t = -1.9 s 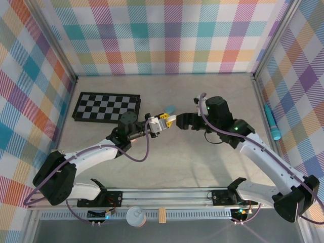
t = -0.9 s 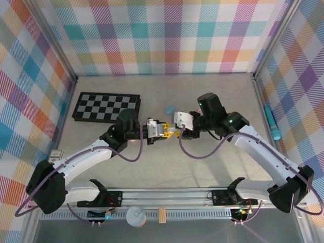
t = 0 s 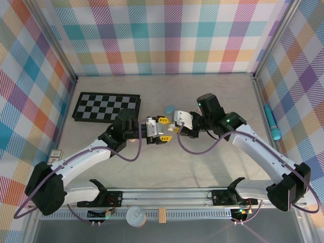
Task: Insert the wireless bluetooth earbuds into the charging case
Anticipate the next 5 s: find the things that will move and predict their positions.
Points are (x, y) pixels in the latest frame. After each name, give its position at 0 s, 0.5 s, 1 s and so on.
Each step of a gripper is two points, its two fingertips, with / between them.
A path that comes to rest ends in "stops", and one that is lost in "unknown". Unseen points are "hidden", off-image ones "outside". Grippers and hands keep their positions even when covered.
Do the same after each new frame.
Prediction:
white round earbud case: (173, 128) (175, 125) (175, 113) (175, 106) hidden hidden hidden (184, 105) stops
blue oval earbud case: (170, 109) (170, 109) (165, 107) (161, 106) stops
pink charging case: (133, 137) (133, 137) (133, 137) (133, 137) hidden hidden (133, 137) hidden hidden (141, 121) (165, 126)
robot's left gripper: (170, 124)/(172, 136) (160, 129)/(165, 146) (156, 128)/(163, 147) (153, 127)/(161, 145) (139, 122)/(153, 135) (124, 126)/(142, 131) (123, 132)/(140, 134) (125, 136)/(136, 137) (128, 136)/(134, 137) (138, 125)/(143, 126) (163, 125)/(166, 129)
robot's right gripper: (176, 130)/(176, 126) (177, 127)/(178, 124) (176, 112)/(177, 110) (178, 109)/(180, 106) (179, 111)/(185, 102) (176, 111)/(185, 99) (176, 115)/(185, 102) (177, 118)/(186, 104) (178, 117)/(187, 103) (179, 115)/(190, 106) (179, 117)/(187, 117)

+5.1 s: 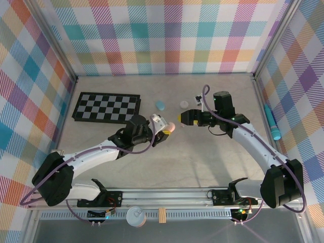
pink charging case: (170, 127) (174, 129) (175, 129) (176, 125) (176, 121) (177, 116) (177, 114) (177, 114) (177, 114) (177, 115) (173, 117)
robot's left gripper: (166, 127)/(169, 132) (172, 127)/(174, 132) (171, 125)/(175, 134) (164, 120)/(175, 136) (171, 113)/(180, 130) (173, 109)/(180, 122) (175, 109)/(180, 121) (176, 110)/(181, 121) (177, 111)/(180, 120) (177, 113)/(180, 119) (173, 114)/(176, 121)
robot's right gripper: (178, 118)/(186, 119) (175, 126)/(179, 127) (176, 128)/(178, 128) (179, 123)/(180, 125) (181, 120)/(180, 122) (182, 114)/(181, 116) (182, 113)/(181, 115) (182, 113)/(181, 115) (182, 113)/(181, 115) (182, 114)/(181, 116) (185, 108)/(188, 112)

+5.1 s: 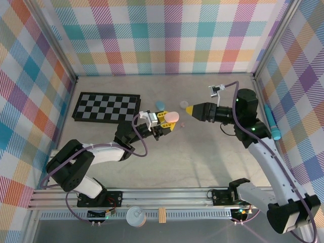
pink charging case: (172, 117) (170, 123) (168, 124) (168, 124) (168, 124) (168, 124) (168, 124) (167, 124) (165, 122) stops
robot's left gripper: (172, 115)/(174, 121) (169, 121)/(171, 127) (169, 123)/(171, 130) (168, 123)/(170, 129) (169, 125)/(171, 131) (169, 124)/(171, 131) (169, 124)/(170, 130) (168, 124)/(170, 131) (167, 123)/(169, 130) (164, 122)/(166, 128) (163, 122)/(165, 128)
robot's right gripper: (187, 110)/(191, 109) (179, 135)/(183, 113) (173, 129)/(176, 108) (171, 124)/(177, 103) (171, 117)/(178, 97) (170, 121)/(175, 100) (171, 121)/(174, 105) (169, 118)/(173, 107) (172, 124)/(176, 108) (189, 111)/(200, 104) (196, 109)/(206, 113)

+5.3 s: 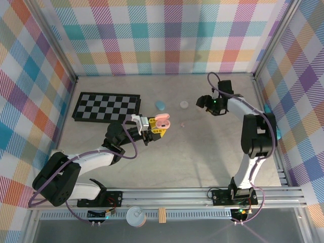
pink earbud: (199, 109) (199, 109) (198, 109) (198, 109) (197, 108) (199, 119) (198, 130) (195, 139) stops
robot's right gripper: (198, 105)/(206, 110) (198, 108)/(201, 112) (198, 108)/(201, 112) (197, 107)/(199, 110) (198, 107)/(199, 109) (200, 113)/(201, 115) (197, 135)/(199, 137) (194, 136)/(197, 138) stops

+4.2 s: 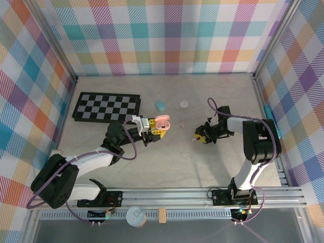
pink earbud: (194, 139) (194, 139) (193, 139) (191, 139) (189, 139) (187, 139) (186, 138) (185, 139) (185, 139) (194, 137) (196, 135)
robot's right gripper: (194, 136)/(197, 139) (193, 135)/(196, 139) (192, 136)/(195, 139) (190, 136)/(193, 139) (189, 136)/(192, 139) (186, 136)/(189, 138) (185, 134)/(188, 136) (184, 136)/(187, 138) (184, 137)/(187, 138) (193, 134)/(196, 135) (196, 131)/(198, 132)

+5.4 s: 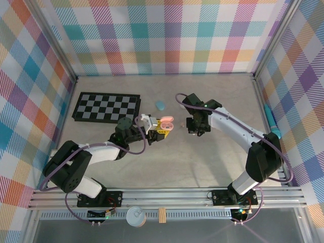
pink charging case: (167, 124) (167, 124) (167, 124) (167, 125) (167, 125) (167, 125) (167, 125) (167, 125) (163, 121) (160, 120) (159, 120)
pink earbud: (194, 134) hidden hidden hidden hidden hidden hidden hidden hidden (163, 122) (163, 123)
robot's left gripper: (166, 124)/(168, 130) (167, 124)/(169, 130) (166, 126)/(168, 131) (166, 126)/(168, 131) (166, 126)/(168, 131) (166, 126)/(168, 132) (166, 126)/(168, 131) (166, 126)/(168, 131) (162, 121)/(164, 127) (160, 121)/(162, 127) (159, 120)/(162, 126)
robot's right gripper: (193, 130)/(196, 130) (179, 123)/(182, 122) (172, 124)/(175, 123) (170, 124)/(173, 123) (169, 125)/(172, 123) (169, 126)/(172, 124) (167, 127)/(172, 124) (167, 127)/(172, 124) (180, 123)/(188, 120) (188, 119)/(194, 121) (182, 121)/(186, 123)

